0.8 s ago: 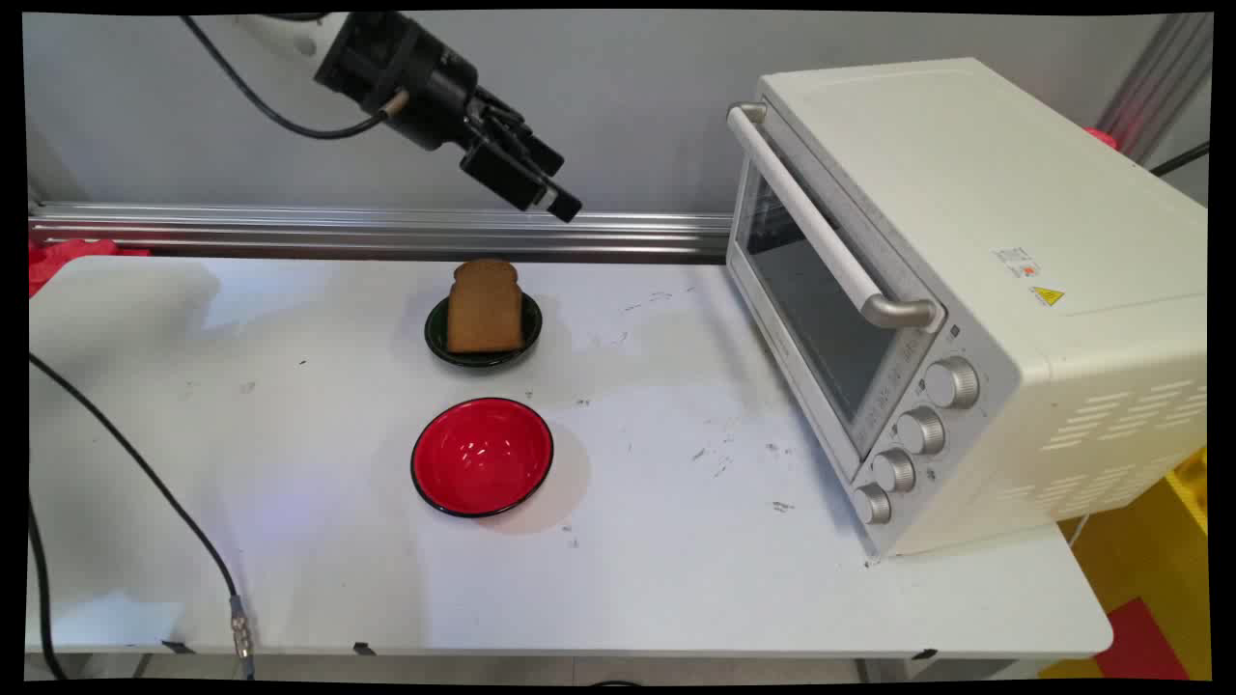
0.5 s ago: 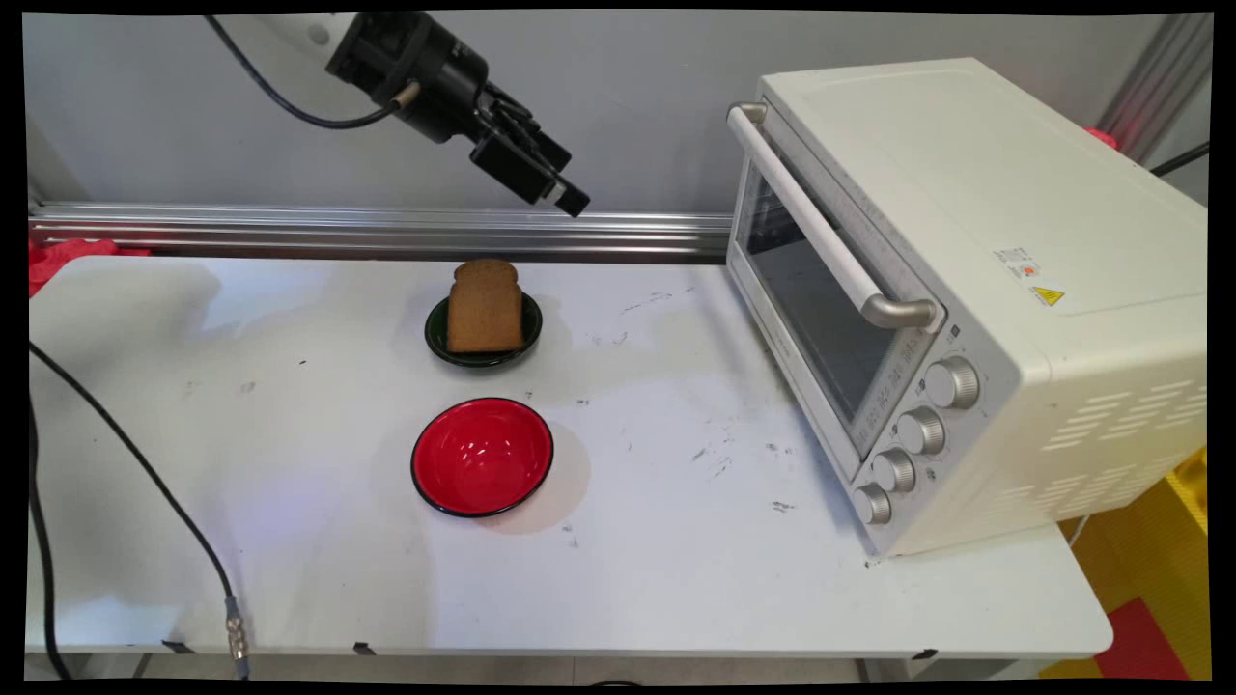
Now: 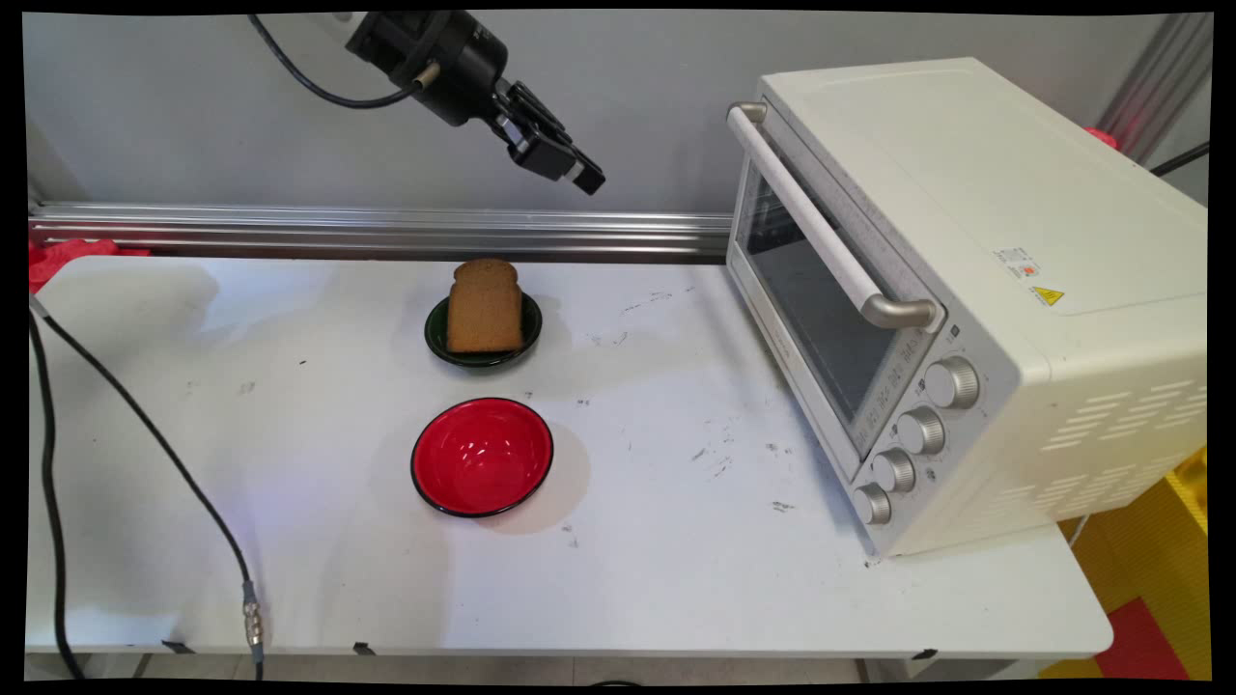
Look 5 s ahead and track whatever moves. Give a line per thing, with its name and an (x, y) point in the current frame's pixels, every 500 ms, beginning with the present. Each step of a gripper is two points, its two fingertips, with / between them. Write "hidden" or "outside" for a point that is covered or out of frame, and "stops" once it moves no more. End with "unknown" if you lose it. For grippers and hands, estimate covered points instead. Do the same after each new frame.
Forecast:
toaster oven glass door with handle: (817, 280) (817, 280) (817, 280) (817, 280) (817, 280) (815, 281) (808, 284) (788, 292) (759, 304) (741, 314) (726, 323)
black robot gripper: (591, 189)/(601, 180) (657, 169)/(666, 160) (723, 149)/(732, 140) (788, 137)/(796, 127) (817, 164)/(824, 154) (816, 190)/(822, 180) (804, 215)/(810, 206) (761, 240)/(767, 231) (709, 262)/(714, 253) (679, 276)/(684, 265) (653, 292)/(659, 281)

